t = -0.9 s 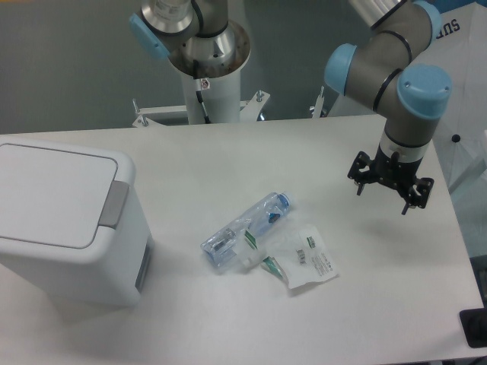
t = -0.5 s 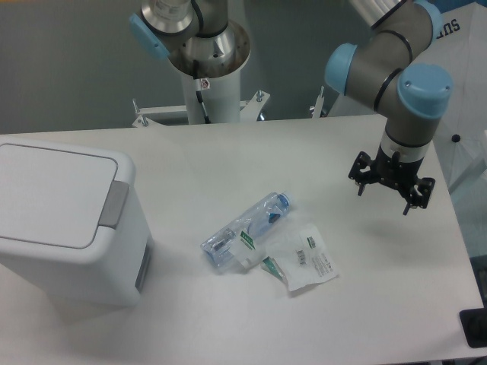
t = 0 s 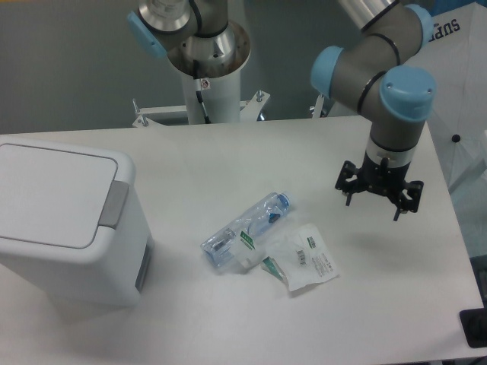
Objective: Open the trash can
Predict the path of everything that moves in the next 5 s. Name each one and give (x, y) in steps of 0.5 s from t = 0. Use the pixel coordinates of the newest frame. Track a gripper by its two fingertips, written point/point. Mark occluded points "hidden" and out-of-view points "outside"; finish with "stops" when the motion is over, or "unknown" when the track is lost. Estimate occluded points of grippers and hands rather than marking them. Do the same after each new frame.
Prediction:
gripper: (397, 215)/(353, 201) (363, 225)/(316, 222) (309, 233)/(259, 231) (235, 237)/(179, 227) (189, 218)/(131, 201) (173, 223)/(117, 205) (169, 225)/(114, 206) (171, 226)/(117, 208) stops

